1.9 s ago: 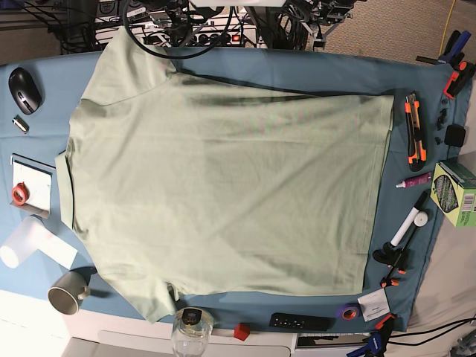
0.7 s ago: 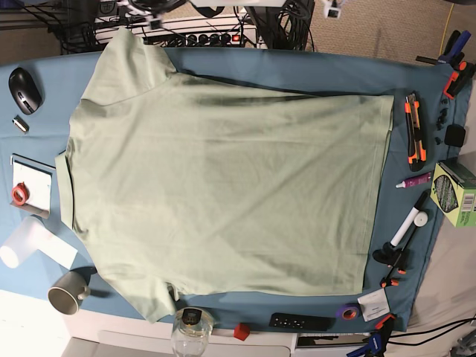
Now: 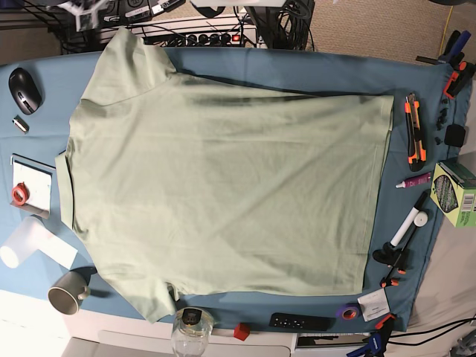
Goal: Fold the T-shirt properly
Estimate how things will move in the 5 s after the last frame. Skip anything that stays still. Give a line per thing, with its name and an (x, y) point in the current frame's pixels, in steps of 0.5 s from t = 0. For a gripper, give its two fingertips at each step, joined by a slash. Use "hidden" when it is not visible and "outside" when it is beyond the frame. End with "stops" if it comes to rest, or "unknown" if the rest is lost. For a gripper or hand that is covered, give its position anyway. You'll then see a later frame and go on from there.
robot's left gripper: outside (307, 0)/outside (309, 25)/(309, 25) (309, 25)/(309, 25) (310, 31)/(310, 31) (323, 48)/(314, 38) (365, 92)/(354, 85) (387, 98)/(376, 95) (385, 100)/(374, 100) (384, 110)/(369, 110) (389, 121)/(371, 121)
robot's right gripper: (98, 20)/(98, 20) (71, 71)/(70, 72) (69, 69)/(69, 69) (82, 70)/(75, 67) (102, 74)/(96, 70) (125, 76)/(120, 72) (123, 71)/(123, 71) stops

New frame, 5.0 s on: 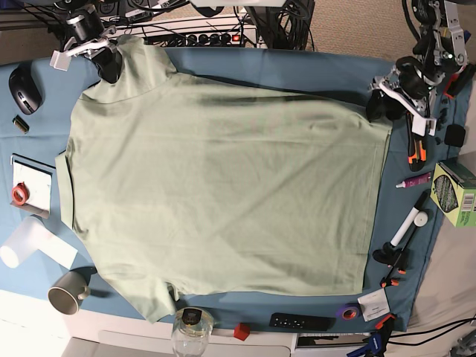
light green T-shirt: (216, 182) (216, 182) (216, 182) (207, 170) (206, 165) (205, 156) (202, 147) (198, 144) stops
robot's left gripper: (389, 121)/(371, 121) (380, 123)/(379, 123) (380, 119)/(380, 119) (377, 109)/(377, 109) (377, 84)/(377, 83) (374, 65)/(373, 65) (372, 52)/(372, 51) (372, 47)/(371, 47) (392, 51)/(374, 46) (365, 48)/(350, 42) (376, 59)/(360, 53)
robot's right gripper: (124, 71)/(123, 71) (124, 71)/(123, 71) (124, 68)/(124, 68) (110, 42)/(110, 42) (100, 42)/(99, 42) (96, 31)/(96, 31) (90, 24)/(89, 24) (78, 21)/(78, 20) (78, 29)/(77, 28) stops

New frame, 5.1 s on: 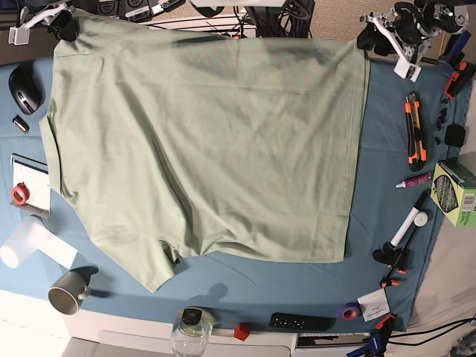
light green T-shirt: (197, 144) (197, 144) (197, 144) (197, 144) (197, 144) (197, 144) (197, 144) (197, 144) (197, 144) (197, 144) (197, 154)
robot's left gripper: (376, 56)/(360, 51) (368, 56)/(352, 50) (364, 58)/(348, 53) (338, 53)/(325, 47) (369, 60)/(351, 54) (375, 58)/(353, 51) (367, 62)/(347, 55) (361, 61)/(344, 54) (352, 59)/(351, 59) (342, 53)/(341, 53) (349, 85)/(348, 85)
robot's right gripper: (78, 31)/(77, 31) (78, 31)/(77, 31) (78, 31)/(77, 31) (78, 31)/(77, 31) (78, 31)/(77, 31) (78, 31)/(77, 31) (78, 31)/(77, 31) (78, 31)/(77, 31) (78, 32)/(77, 32) (80, 35)/(80, 35) (79, 76)/(78, 76)

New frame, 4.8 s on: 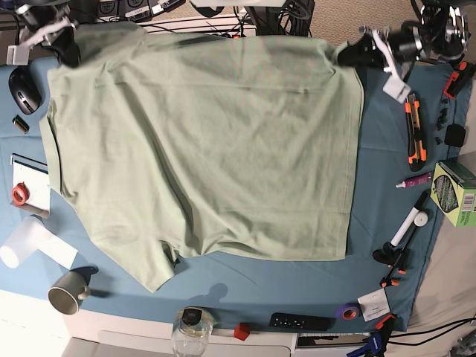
light green T-shirt: (197, 146) (198, 167) (199, 172) stops
robot's left gripper: (343, 69)/(342, 68) (360, 116)/(359, 116) (366, 122)/(365, 122) (370, 122)/(369, 122) (372, 127)/(371, 127) (381, 130)/(366, 127) (394, 143)/(377, 137) (405, 141)/(387, 135) (406, 132)/(389, 127) (399, 116)/(381, 115) (359, 129)/(342, 126)
robot's right gripper: (81, 59)/(80, 59) (78, 108)/(77, 108) (99, 139)/(98, 139) (82, 143)/(81, 142) (80, 144)/(79, 143) (90, 145)/(76, 142) (66, 100)/(57, 91) (65, 105)/(59, 95) (76, 113)/(75, 112) stops

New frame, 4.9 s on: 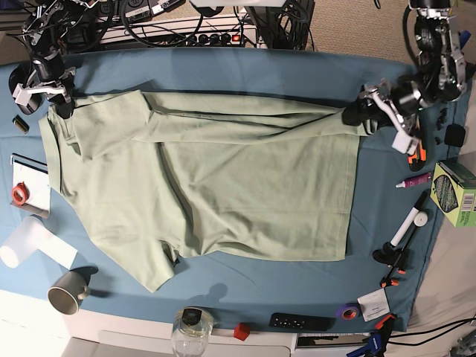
light green T-shirt: (199, 176) (202, 167) (204, 157) (207, 148) stops
robot's left gripper: (364, 127)/(346, 124) (350, 124)/(348, 124) (369, 103)/(367, 102) (369, 89)/(367, 89) (362, 93)/(352, 92) (362, 94)/(352, 92) (367, 96)/(356, 93) (397, 100)/(383, 99) (399, 125)/(383, 121) (363, 187)/(347, 181) (391, 231)/(377, 232)
robot's right gripper: (77, 113)/(76, 112) (78, 113)/(77, 112) (78, 92)/(77, 92) (76, 76)/(75, 76) (69, 79)/(62, 76) (62, 83)/(52, 79) (61, 79)/(51, 76) (48, 89)/(35, 88) (32, 122)/(17, 121) (89, 178)/(74, 177) (109, 205)/(97, 204)

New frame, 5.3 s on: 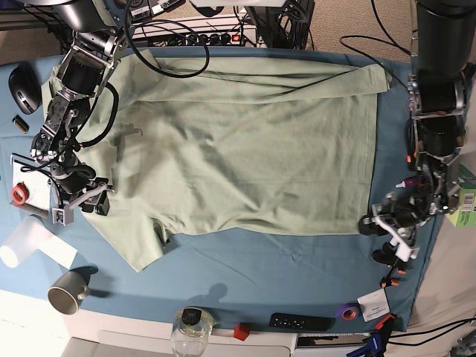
light green T-shirt: (207, 148) (207, 148) (207, 148) (207, 148) (207, 148) (207, 148) (210, 146) (211, 134) (211, 122) (212, 113) (212, 111)
robot's left gripper: (375, 227)/(362, 230) (348, 228)/(344, 229) (346, 227)/(345, 227) (346, 226)/(344, 227) (343, 226)/(342, 226) (344, 226)/(342, 226) (337, 217)/(336, 217) (358, 200)/(358, 200) (356, 183)/(355, 183) (349, 173)/(348, 172) (360, 160)/(360, 160)
robot's right gripper: (110, 206)/(97, 204) (110, 207)/(97, 205) (73, 226)/(55, 222) (99, 219)/(84, 212) (119, 219)/(103, 215) (114, 217)/(113, 217) (112, 198)/(111, 199) (113, 188)/(112, 188) (84, 149)/(83, 149) (76, 131)/(75, 131) (77, 132)/(76, 132)

